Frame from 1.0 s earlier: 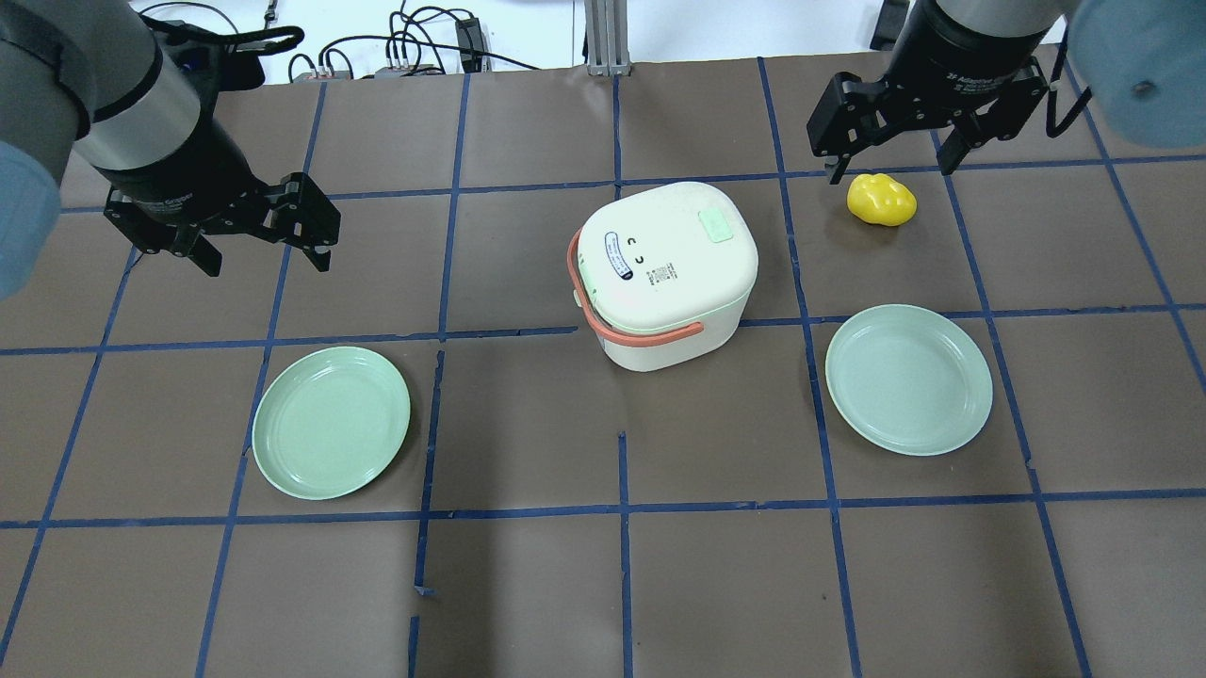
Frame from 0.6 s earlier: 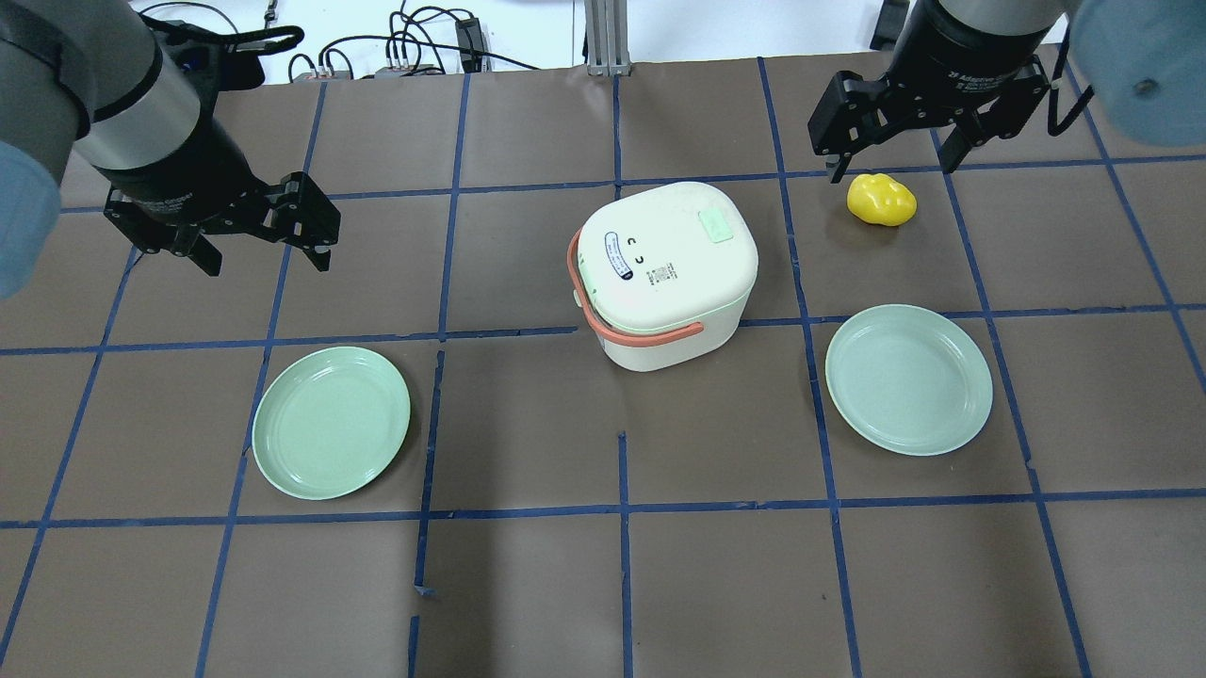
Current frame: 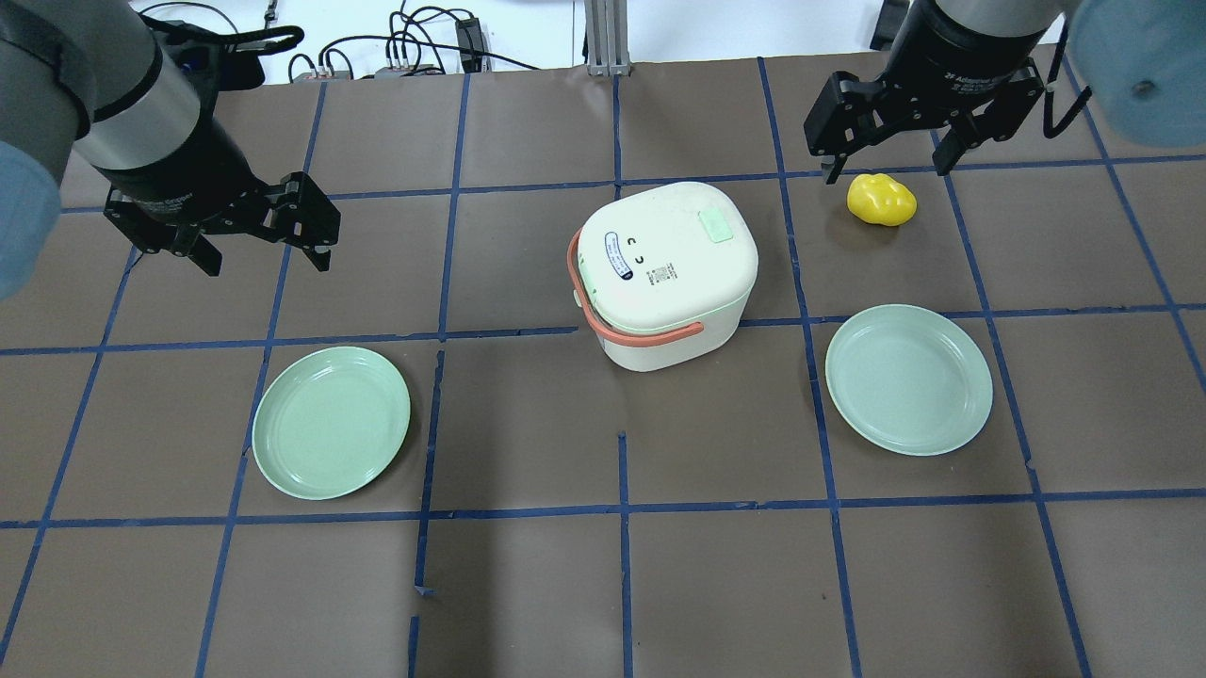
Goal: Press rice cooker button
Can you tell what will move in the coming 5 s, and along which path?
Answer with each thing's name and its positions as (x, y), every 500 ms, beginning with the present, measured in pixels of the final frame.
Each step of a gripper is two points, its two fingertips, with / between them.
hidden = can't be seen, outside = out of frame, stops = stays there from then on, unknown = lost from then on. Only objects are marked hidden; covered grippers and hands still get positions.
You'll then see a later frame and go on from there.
robot's right gripper: (831, 175)/(935, 167) (839, 181)/(917, 175) (822, 194)/(823, 194) (776, 199)/(777, 199) (736, 178)/(737, 178) (725, 175)/(725, 175) (721, 194)/(721, 194) (714, 215)/(714, 215) (714, 218)/(714, 218) (713, 222)/(714, 222) (713, 227)/(713, 227)

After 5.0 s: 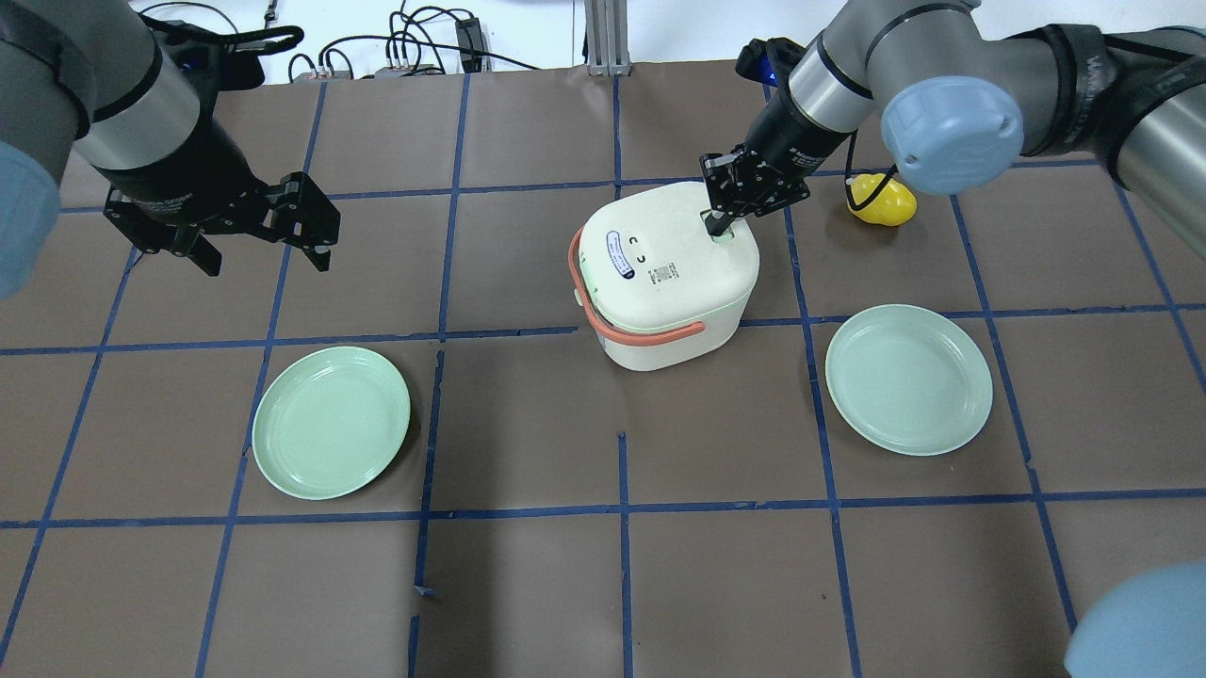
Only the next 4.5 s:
white rice cooker lid: (667, 252) (667, 250) (663, 237) (615, 226) (596, 222) stops
robot's right gripper: (713, 227)/(713, 227) (714, 221)/(715, 221) (727, 214)/(727, 214) (760, 194)/(783, 197) (824, 178)/(916, 180) (838, 184)/(939, 185) (833, 160)/(933, 161) (834, 191)/(934, 192) (837, 216)/(938, 216) (839, 220)/(939, 218)

